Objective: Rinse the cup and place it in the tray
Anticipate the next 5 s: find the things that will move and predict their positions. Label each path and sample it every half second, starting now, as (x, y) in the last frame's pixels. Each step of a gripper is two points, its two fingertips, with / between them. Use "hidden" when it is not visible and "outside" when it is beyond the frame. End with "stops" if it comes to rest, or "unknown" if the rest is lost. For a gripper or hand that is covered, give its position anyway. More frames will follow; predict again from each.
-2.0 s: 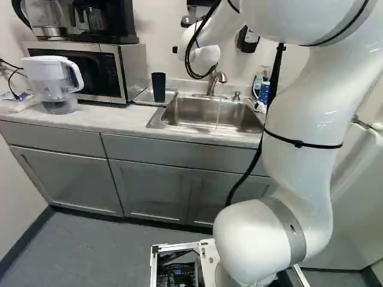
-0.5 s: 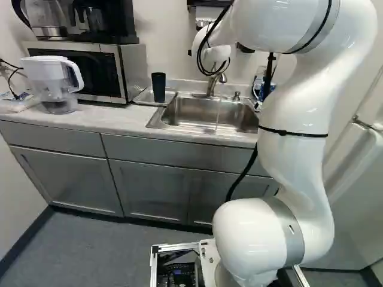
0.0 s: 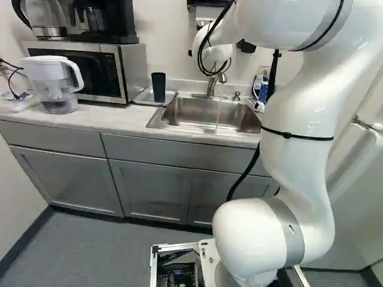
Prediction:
black two-finger gripper: (193, 56)/(215, 57) (192, 59)/(215, 59) (193, 60)/(216, 61) (194, 62)/(218, 63) (197, 66)/(223, 67) (203, 72)/(230, 73) (207, 83)/(235, 85) (209, 95)/(237, 96) (210, 84)/(238, 86) (211, 72)/(239, 74) (212, 61)/(240, 63)

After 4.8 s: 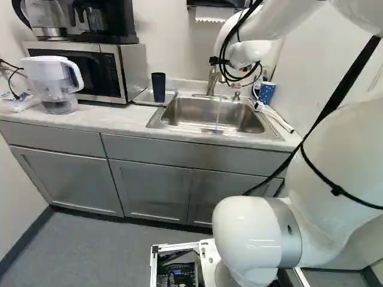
black two-finger gripper: (212, 65)/(241, 67) (212, 54)/(239, 56) (210, 49)/(236, 51) (206, 45)/(232, 47) (201, 47)/(226, 48) (197, 50)/(220, 52) (196, 54)/(219, 56) (194, 58)/(218, 60) (192, 61)/(216, 63) (195, 65)/(220, 67) (199, 68)/(226, 71)

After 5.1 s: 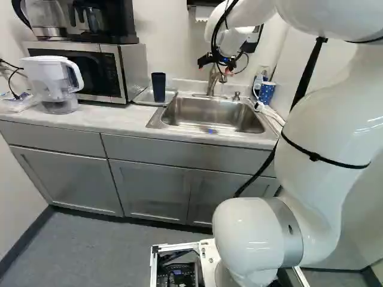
black two-finger gripper: (200, 69)/(227, 72) (208, 75)/(236, 77) (211, 85)/(241, 87) (211, 83)/(240, 85) (209, 77)/(237, 79) (205, 67)/(232, 69) (202, 58)/(227, 59) (198, 54)/(222, 56) (194, 55)/(218, 57) (191, 56)/(215, 58) (191, 58)/(215, 60)

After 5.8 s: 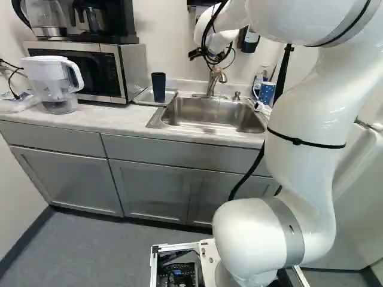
black two-finger gripper: (191, 60)/(215, 62) (191, 59)/(215, 61) (192, 58)/(215, 59) (192, 57)/(215, 59) (191, 58)/(215, 60) (191, 58)/(215, 60) (191, 57)/(215, 58) (191, 57)/(214, 59) (192, 58)/(215, 59) (193, 58)/(217, 60) (199, 60)/(225, 61)

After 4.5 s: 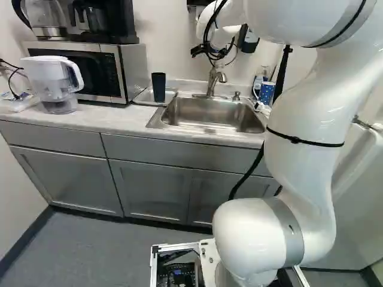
black two-finger gripper: (193, 58)/(217, 60) (199, 60)/(225, 61) (205, 70)/(233, 70) (210, 81)/(239, 81) (213, 93)/(243, 92) stops

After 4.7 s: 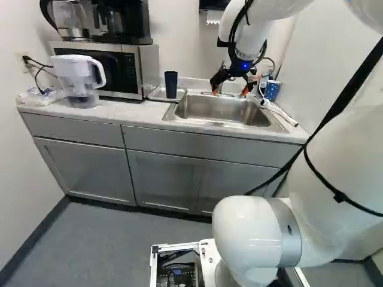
metal faucet handle: (222, 66) (217, 65) (211, 63) (208, 63) stops
black two-finger gripper: (214, 95)/(244, 94) (214, 95)/(244, 94) (214, 95)/(244, 94) (214, 95)/(244, 94) (214, 95)/(244, 94) (214, 95)/(244, 94) (214, 96)/(244, 95) (212, 99)/(242, 97) (210, 102)/(238, 101) (206, 107)/(233, 107) (202, 113)/(229, 113)

